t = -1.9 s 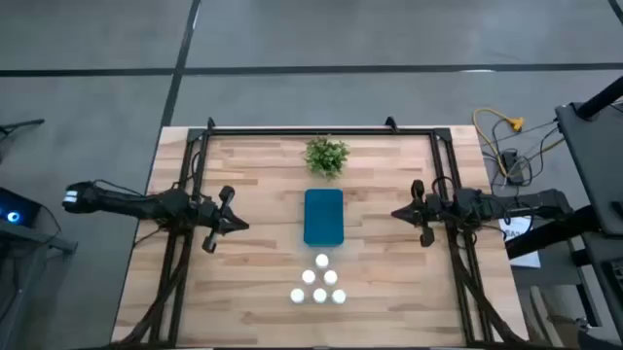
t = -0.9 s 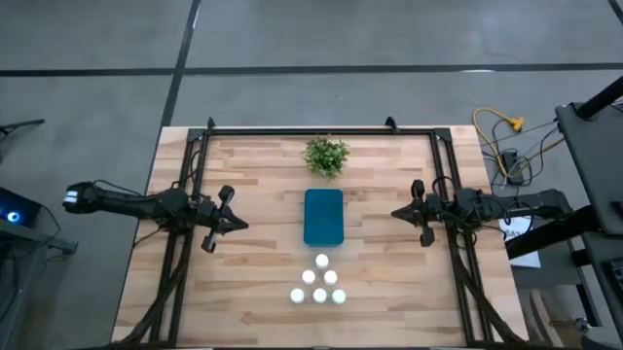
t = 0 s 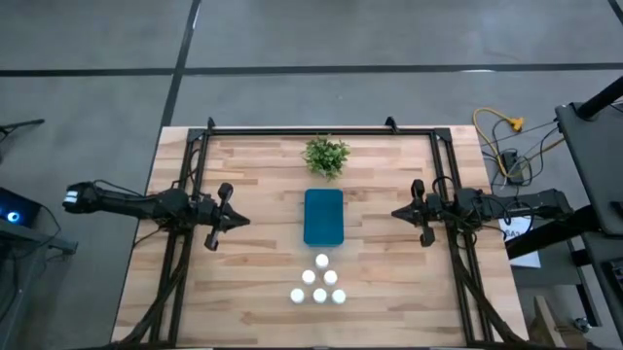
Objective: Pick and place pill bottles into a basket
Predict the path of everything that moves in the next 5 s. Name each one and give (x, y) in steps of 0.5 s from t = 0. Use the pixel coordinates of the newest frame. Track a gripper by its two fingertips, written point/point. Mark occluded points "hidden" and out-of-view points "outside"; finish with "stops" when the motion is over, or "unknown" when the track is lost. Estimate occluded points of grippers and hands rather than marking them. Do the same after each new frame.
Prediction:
robot's left gripper: (251, 222)/(251, 222) (253, 214)/(253, 214) (252, 222)/(252, 222) (252, 219)/(252, 219) (267, 215)/(267, 215) (278, 220)/(278, 220) (281, 216)/(278, 225) (288, 208)/(282, 230) (297, 218)/(291, 239) (307, 219)/(302, 240) (313, 238)/(305, 259)

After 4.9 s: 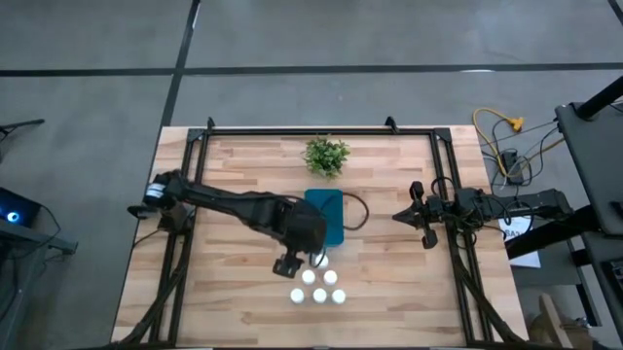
robot's left gripper: (313, 238)/(305, 259) (319, 239)/(311, 260) (322, 242)/(314, 261) (329, 250)/(320, 269) (329, 253)/(321, 272) (329, 252)/(321, 270) (330, 251)/(321, 269) (330, 251)/(322, 270) (328, 253)/(320, 271) (330, 255)/(323, 271) (329, 258)/(325, 267)

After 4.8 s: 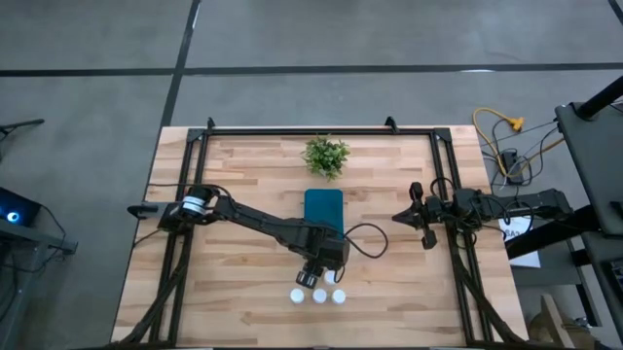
robot's left gripper: (328, 258)/(324, 267) (329, 251)/(325, 260) (327, 214)/(324, 224) (323, 201)/(321, 210) (322, 197)/(320, 205) (321, 195)/(319, 204) (321, 194)/(319, 202) (317, 193)/(315, 201) (318, 190)/(316, 200) stops

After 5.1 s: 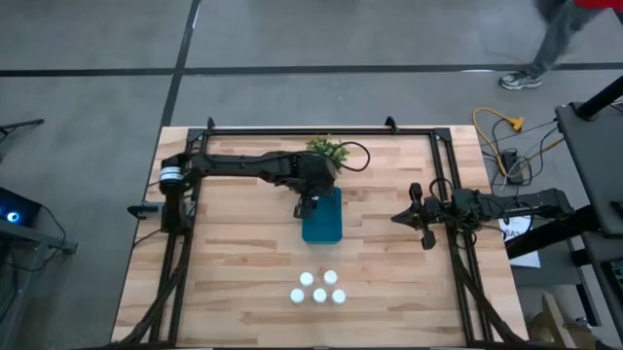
robot's left gripper: (321, 186)/(318, 199) (315, 214)/(315, 216) (285, 231)/(285, 231) (270, 256)/(270, 256) (252, 245)/(252, 245) (237, 243)/(237, 243) (233, 239)/(233, 239) (236, 239)/(236, 240) (232, 247)/(232, 247) (238, 234)/(238, 234) (243, 222)/(243, 222)

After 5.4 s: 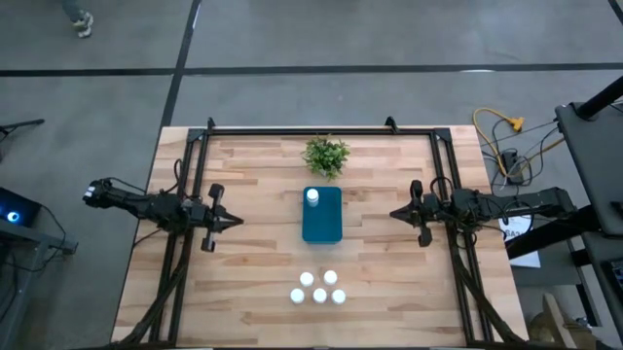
robot's right gripper: (390, 214)/(390, 214) (387, 209)/(387, 209) (355, 229)/(355, 229) (338, 254)/(337, 253) (335, 268)/(332, 256) (335, 273)/(332, 260) (335, 278)/(332, 265) (333, 278)/(330, 265) (332, 281)/(329, 265) (336, 279)/(333, 263) (335, 278)/(334, 262)

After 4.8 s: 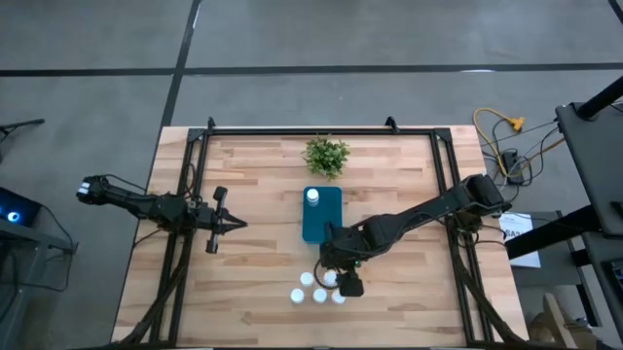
robot's right gripper: (335, 280)/(333, 263) (333, 280)/(331, 264) (333, 280)/(331, 264) (333, 283)/(331, 267) (330, 283)/(328, 266) (330, 283)/(328, 266) (330, 284)/(328, 268) (331, 286)/(328, 270) (329, 282)/(328, 273) (327, 274)/(326, 264) (324, 244)/(323, 234)

